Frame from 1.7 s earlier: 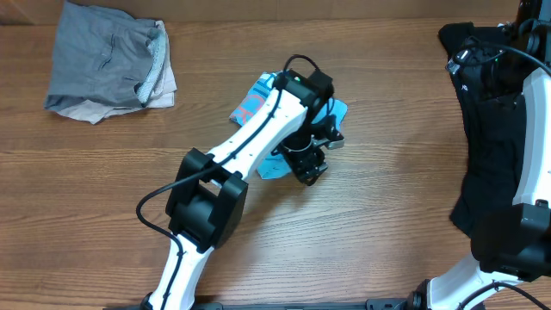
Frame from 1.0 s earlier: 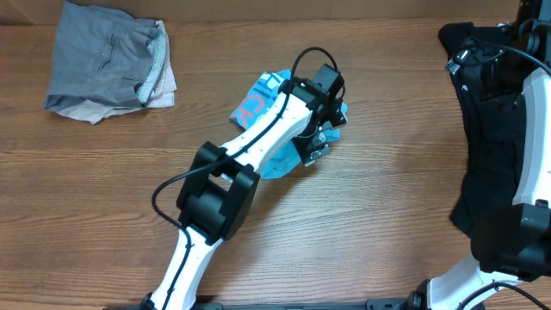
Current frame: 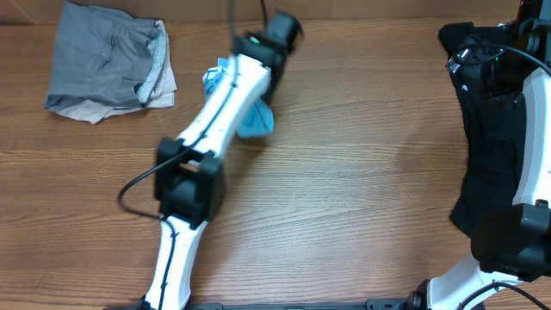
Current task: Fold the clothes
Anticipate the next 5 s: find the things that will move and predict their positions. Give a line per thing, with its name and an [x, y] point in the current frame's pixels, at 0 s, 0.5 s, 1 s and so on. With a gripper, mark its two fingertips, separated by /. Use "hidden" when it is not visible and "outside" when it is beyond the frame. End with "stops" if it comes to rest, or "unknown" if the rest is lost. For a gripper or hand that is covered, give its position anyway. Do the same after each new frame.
light blue printed T-shirt: [240, 94] [160, 56] [88, 40] [82, 45] [98, 51] [102, 54] stops
robot's left gripper: [244, 76]/[245, 77] [168, 22]/[170, 23] [50, 1]/[52, 2] [84, 29]/[86, 31] [135, 53]/[173, 69] [102, 33]/[150, 33] [106, 48]/[153, 44] stops
robot's right gripper: [450, 66]/[488, 93] [449, 66]/[487, 93] [446, 66]/[484, 94] [442, 66]/[480, 93] [443, 64]/[481, 91] [443, 64]/[480, 90] [429, 58]/[475, 79] [418, 78]/[463, 98] [438, 38]/[491, 47] [415, 140]/[464, 138] [411, 166]/[458, 163]

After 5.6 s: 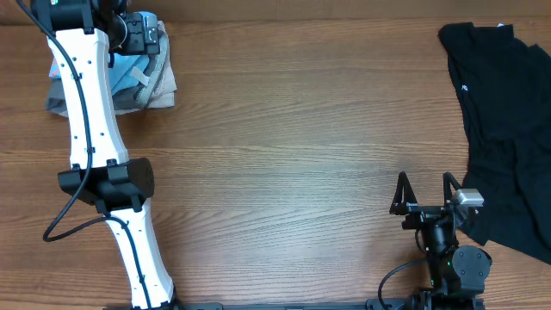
robot's left gripper: [107, 48]/[154, 44] [107, 48]/[154, 44] [107, 48]/[154, 44] [109, 8]/[159, 6] [121, 54]/[172, 56] [134, 139]/[184, 142] [132, 170]/[183, 170] [136, 184]/[184, 182] stops

